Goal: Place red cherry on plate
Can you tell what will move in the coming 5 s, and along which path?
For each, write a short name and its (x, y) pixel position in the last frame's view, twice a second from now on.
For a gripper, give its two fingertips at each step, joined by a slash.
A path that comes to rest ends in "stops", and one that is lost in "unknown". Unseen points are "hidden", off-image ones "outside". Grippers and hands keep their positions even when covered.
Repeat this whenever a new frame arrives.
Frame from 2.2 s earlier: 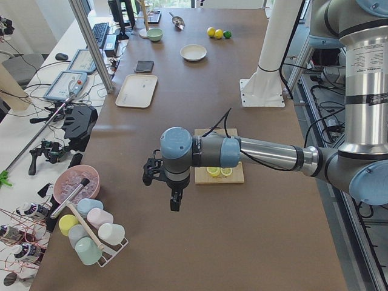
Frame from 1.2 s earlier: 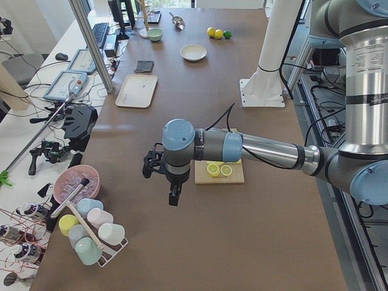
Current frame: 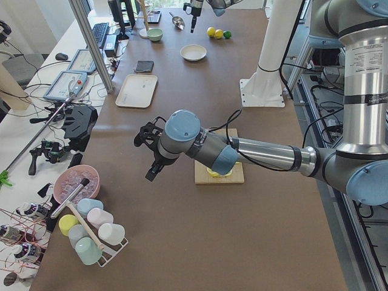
cream round plate: (193, 53) (193, 53) (193, 53) (193, 54) (192, 63) (192, 76) (192, 89) (192, 94) stops
left gripper: (149, 181)/(150, 177) (149, 181)/(150, 177) (148, 181)/(150, 177) (148, 180)/(149, 177) (148, 180)/(149, 176) (147, 180)/(148, 176) (147, 179)/(148, 176) (147, 179)/(148, 176) (158, 165)/(159, 162) (170, 149)/(171, 146) (184, 141)/(186, 138)
right gripper: (192, 33)/(192, 31) (194, 40)/(194, 39) (196, 47)/(196, 45) (195, 47)/(195, 45) (195, 56)/(195, 54) (195, 68)/(195, 67) (196, 80)/(196, 79) (195, 84)/(195, 83) (189, 67)/(189, 65) (182, 47)/(182, 45) (178, 29)/(178, 28)

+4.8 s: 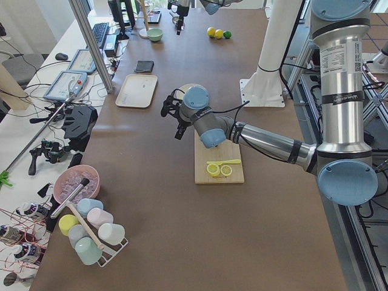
pair of dark red cherries: hidden (212, 143) (212, 143) (212, 143) (212, 143) (210, 139) (206, 127) (202, 115) (198, 107) (194, 99) (193, 96)
left gripper: (177, 139)/(178, 136) (194, 143)/(195, 140) (205, 144)/(206, 141) (213, 146)/(214, 143) (214, 147)/(215, 144) (213, 142)/(214, 141) (209, 130)/(210, 129) (205, 118)/(206, 116) (201, 109)/(202, 107) (198, 100)/(198, 98) (188, 97)/(189, 95)
right gripper: (178, 35)/(178, 33) (178, 22)/(178, 20) (179, 19)/(179, 17) (180, 18)/(180, 16) (180, 18)/(180, 16) (180, 17)/(180, 15) (180, 16)/(180, 14) (181, 15)/(181, 13) (185, 13)/(185, 11) (190, 11)/(190, 10) (194, 10)/(194, 9)

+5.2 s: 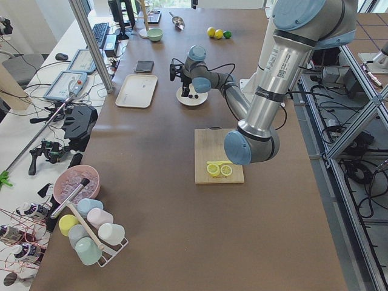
left gripper: (184, 97)/(184, 95) (166, 134)/(167, 131) (164, 167)/(165, 164) (170, 199)/(171, 195) (176, 225)/(177, 222) (177, 227)/(178, 223) stops

